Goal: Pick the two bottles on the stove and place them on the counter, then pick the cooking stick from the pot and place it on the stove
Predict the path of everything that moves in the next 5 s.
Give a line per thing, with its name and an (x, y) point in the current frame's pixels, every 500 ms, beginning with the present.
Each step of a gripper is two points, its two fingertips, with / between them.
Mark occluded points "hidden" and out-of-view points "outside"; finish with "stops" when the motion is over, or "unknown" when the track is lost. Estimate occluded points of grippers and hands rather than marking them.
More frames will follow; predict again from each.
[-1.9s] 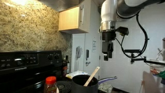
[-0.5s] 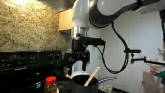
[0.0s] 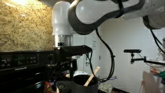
gripper: (71, 80)/(55, 89) (65, 87)/outside (59, 90)/outside outside outside outside (53, 91)/outside outside outside (54, 88)/(48, 92) (66, 63)/(61, 65)

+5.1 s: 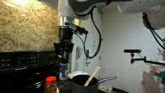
spice bottle with purple label: (64, 70) (75, 57) (84, 54) (92, 56) (97, 65) (101, 75) (104, 82) (102, 85) stops
gripper: (67, 61)/(62, 62) (79, 50)/(74, 50) (87, 48)/(83, 48) (95, 51)/(91, 51) (99, 60)/(96, 60) (103, 71)/(99, 71) (106, 75)/(102, 76) (104, 79)/(100, 80) (103, 80)/(100, 81) (105, 78)/(99, 80) (105, 72)/(98, 73)

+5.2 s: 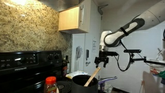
spice bottle with red cap: (51, 88) (51, 88) (51, 88) (51, 88) (51, 88) (51, 88) (51, 88) (51, 88) (51, 87) (57, 76) (68, 58)
gripper: (104, 67)/(97, 68) (101, 51)/(94, 52) (92, 49)/(86, 51) (76, 60)/(67, 62) (63, 70)/(52, 75) (58, 74)/(45, 79) (60, 76)/(47, 81) (57, 80)/(46, 85) (56, 81)/(47, 85) (59, 69)/(51, 71) (71, 50)/(64, 50)

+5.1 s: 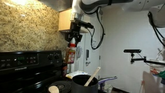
spice bottle with red cap: (71, 54) (85, 53) (97, 58) (100, 61) (101, 64) (104, 67) (105, 71) (105, 75) (104, 78) (104, 80) (104, 80)
gripper: (75, 47)/(69, 47) (90, 47)/(84, 47) (101, 53)/(96, 53) (105, 57)/(100, 56) (105, 59)/(100, 59) (109, 62)/(104, 62) (108, 66)/(103, 66) (108, 70)/(103, 70) (108, 74)/(102, 73) (108, 75)/(103, 75) (109, 74)/(101, 73)

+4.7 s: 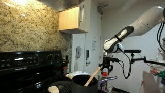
gripper: (108, 75)/(102, 74) (109, 73)/(100, 73) (108, 63)/(100, 62) (108, 58)/(100, 58) (106, 59)/(98, 61) (106, 59)/(100, 62) (106, 59)/(102, 64) (106, 59)/(102, 64) (103, 59)/(103, 65) (102, 61)/(103, 66) (97, 65)/(102, 69)

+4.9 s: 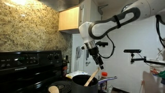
wooden cooking stick: (90, 79) (90, 79) (90, 79) (91, 80) (90, 80) (88, 77) (86, 72) (84, 68) (82, 63) (67, 69) (64, 69)
gripper: (98, 64)/(102, 69) (96, 67)/(101, 71) (98, 69)/(105, 72) (99, 71)/(104, 72) (100, 72)/(103, 72) (99, 69)/(101, 69) (100, 63)/(102, 63) (100, 59)/(103, 59) (100, 57)/(102, 57) (91, 65)/(94, 65) (89, 67)/(90, 66)

